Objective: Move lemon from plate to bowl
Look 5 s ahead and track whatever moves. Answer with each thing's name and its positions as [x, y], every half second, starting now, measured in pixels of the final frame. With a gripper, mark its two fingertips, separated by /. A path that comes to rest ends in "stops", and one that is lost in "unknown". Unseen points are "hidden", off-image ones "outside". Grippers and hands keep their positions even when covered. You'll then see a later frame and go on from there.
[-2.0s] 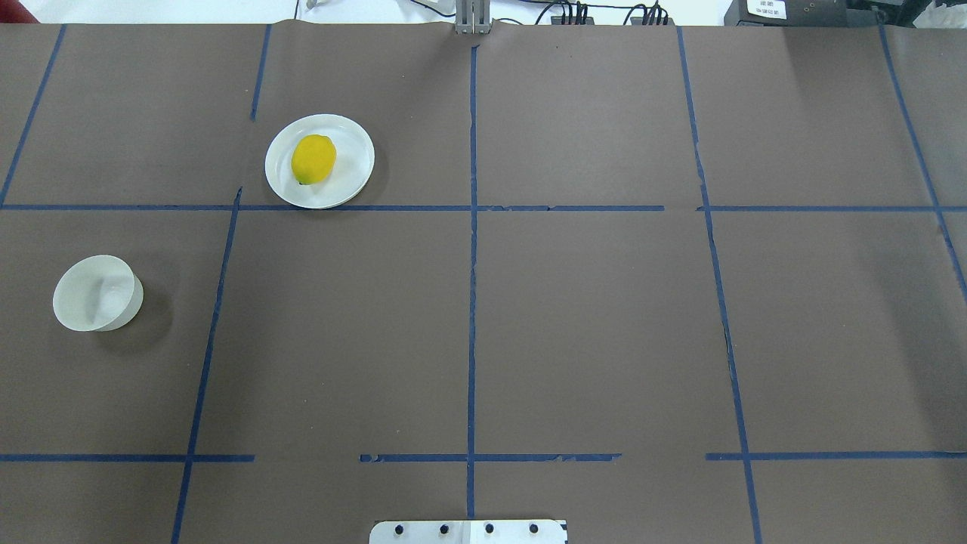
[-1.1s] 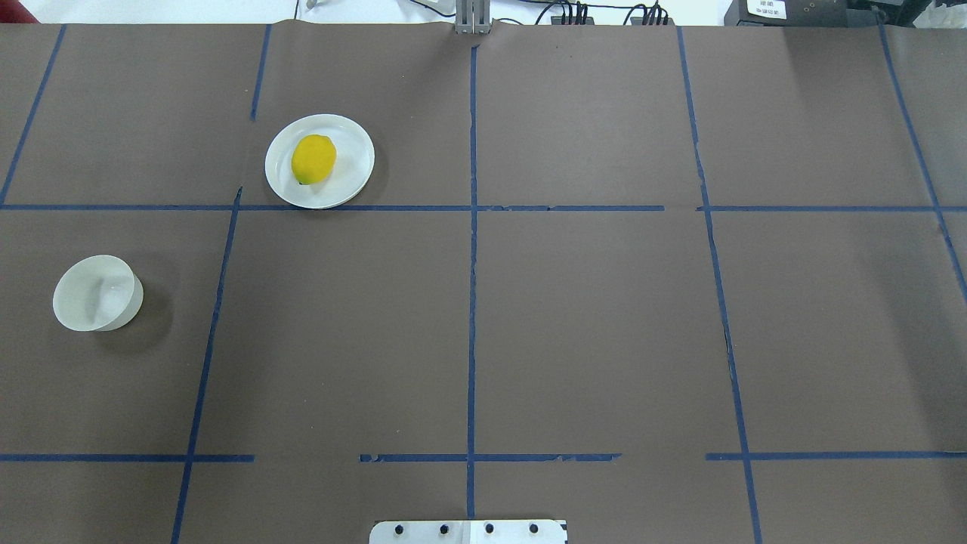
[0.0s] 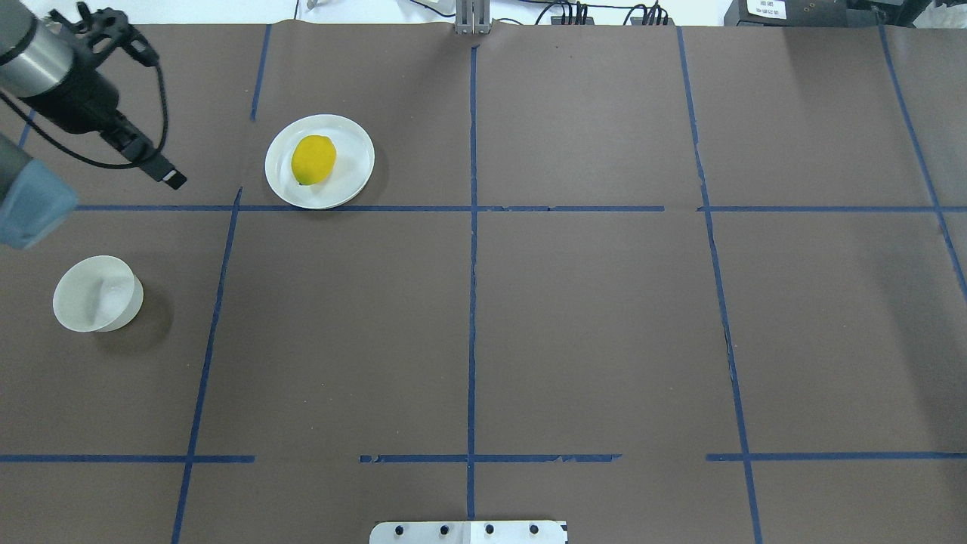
yellow lemon: [313, 159] [313, 159] [313, 159] [313, 159] [313, 159] [313, 158] [306, 152] [192, 214] [110, 262] [88, 279] [87, 288]
black robot gripper: [175, 187]/[184, 178] [276, 171]/[285, 162] [310, 161]/[319, 151] [327, 168]/[336, 156] [331, 175]/[340, 163] [331, 173]/[338, 162] [323, 168]/[331, 157] [208, 234]/[217, 223] [127, 283]/[137, 270] [106, 298]/[116, 285] [102, 304]/[112, 292]

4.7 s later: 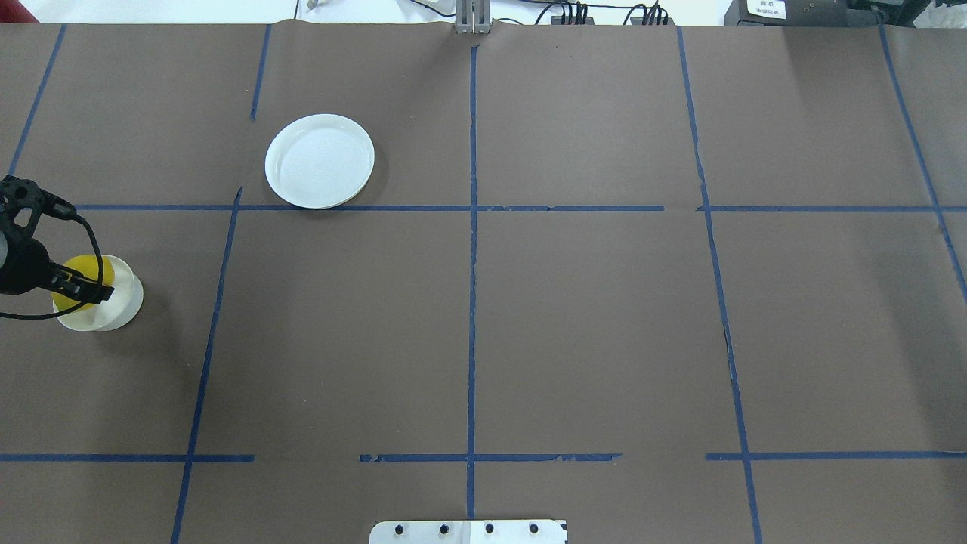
yellow lemon: [83, 283] [91, 293] [97, 301] stops

